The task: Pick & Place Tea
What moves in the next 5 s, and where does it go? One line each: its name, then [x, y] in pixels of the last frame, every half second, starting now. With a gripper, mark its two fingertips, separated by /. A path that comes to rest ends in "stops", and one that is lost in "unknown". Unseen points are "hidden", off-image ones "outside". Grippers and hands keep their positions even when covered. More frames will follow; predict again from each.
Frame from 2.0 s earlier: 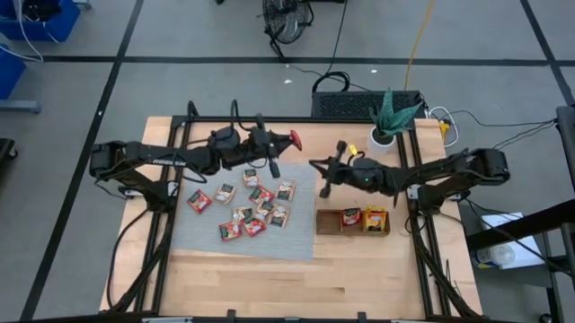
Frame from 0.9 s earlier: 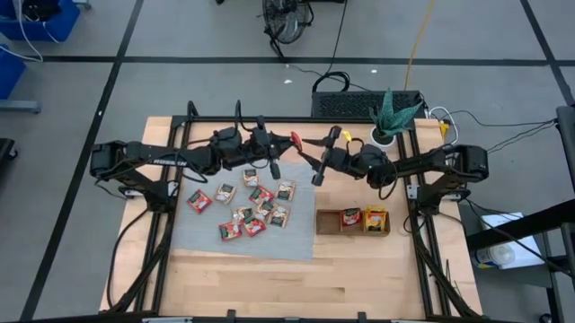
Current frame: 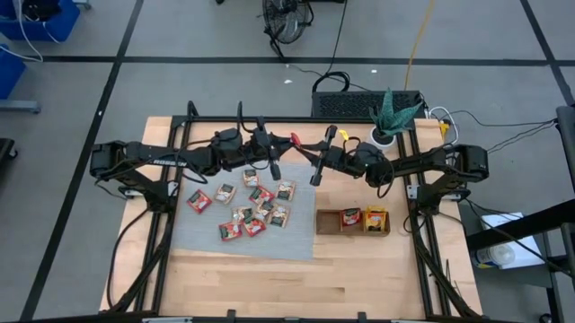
red tea packet: [296, 141] [292, 144] [299, 161] [327, 198] [349, 224] [349, 223] hidden hidden hidden hidden [348, 218]
robot's left gripper: [296, 138]/[297, 139] [294, 131]/[298, 142] [282, 118]/[293, 138] [274, 118]/[285, 134] stops
robot's right gripper: [296, 147]/[297, 146] [296, 148]/[296, 148] [296, 163]/[296, 163] [338, 193]/[338, 193] [360, 234]/[360, 234] [358, 226]/[358, 226] [358, 227]/[358, 227] [353, 228]/[353, 226] [342, 229]/[341, 222] [346, 223]/[346, 217] [354, 231]/[355, 226]

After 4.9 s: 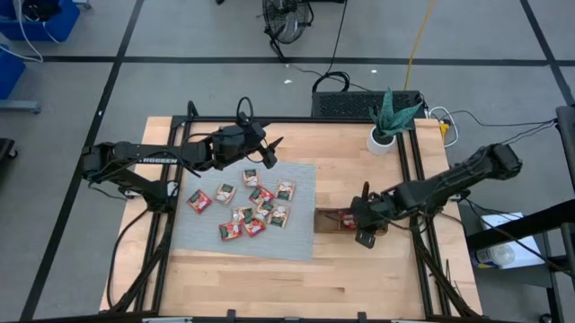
robot's right gripper: [356, 231]/[357, 226] [355, 230]/[356, 226] [359, 226]/[360, 223] [355, 227]/[356, 224] [349, 225]/[349, 224] [354, 229]/[355, 227] [359, 228]/[362, 218] [355, 228]/[357, 221] [351, 224]/[351, 224] [365, 218]/[365, 218] [361, 220]/[361, 220]

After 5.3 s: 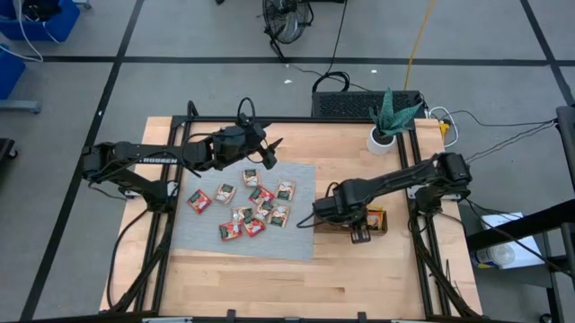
robot's right gripper: [359, 221]/[359, 221] [361, 218]/[361, 218] [362, 217]/[362, 217] [361, 217]/[361, 217] [364, 218]/[364, 212] [363, 209]/[363, 202] [345, 221]/[345, 221] [343, 214]/[343, 214] [345, 217]/[345, 217] [345, 213]/[345, 213] [351, 225]/[351, 225]

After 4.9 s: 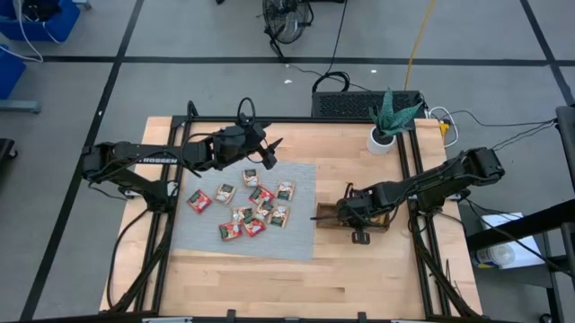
robot's left gripper: [272, 122]/[283, 137] [272, 122]/[283, 137] [272, 122]/[283, 137] [272, 122]/[283, 137] [272, 122]/[283, 137] [272, 122]/[283, 137] [272, 132]/[281, 148] [226, 172]/[236, 184] [205, 189]/[220, 197] [193, 202]/[208, 209] [198, 206]/[212, 213]
robot's right gripper: [349, 224]/[349, 224] [351, 216]/[351, 216] [353, 209]/[353, 209] [349, 215]/[349, 215] [349, 228]/[349, 228] [345, 227]/[345, 227] [328, 218]/[328, 218] [328, 181]/[328, 181] [345, 166]/[345, 166] [350, 166]/[350, 165] [350, 166]/[350, 165]

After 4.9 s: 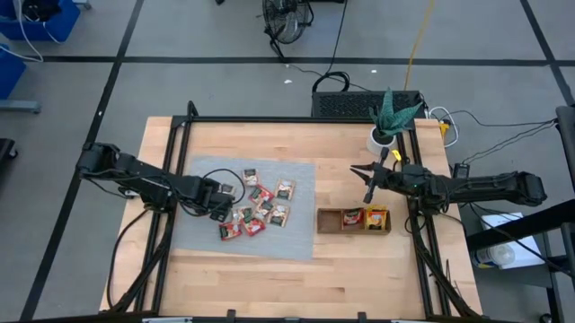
red tea packet: hidden hidden hidden hidden hidden hidden hidden [308, 151] [308, 152] [313, 148] [337, 181]
robot's left gripper: [198, 206]/[212, 213] [196, 204]/[210, 212] [194, 201]/[208, 209] [199, 205]/[200, 206] [208, 201]/[208, 201] [255, 181]/[255, 181] [292, 158]/[292, 158] [307, 159]/[307, 159] [306, 158]/[306, 158] [307, 162]/[307, 164] [304, 174]/[304, 178]
robot's right gripper: [350, 166]/[350, 165] [350, 166]/[350, 165] [350, 166]/[350, 165] [350, 166]/[350, 165] [350, 166]/[350, 165] [347, 171]/[347, 170] [336, 162]/[337, 157] [324, 155]/[324, 148] [315, 152]/[315, 146] [320, 142]/[320, 142] [336, 172]/[336, 172]

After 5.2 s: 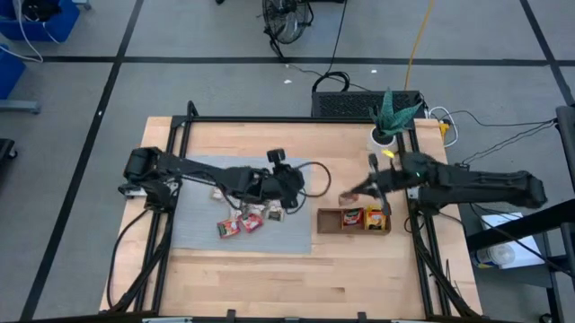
red tea packet: [349, 197] [350, 205] [352, 213] [353, 218] [352, 219] [351, 219] [350, 218] [349, 218] hidden hidden hidden
robot's left gripper: [298, 168]/[299, 172] [292, 156]/[293, 159] stops
robot's right gripper: [350, 189]/[350, 189] [354, 209]/[354, 209] [357, 211]/[357, 211] [353, 212]/[353, 212] [352, 213]/[352, 213] [350, 213]/[352, 204] [346, 225]/[346, 224] [350, 232]/[350, 232] [352, 229]/[352, 229] stops

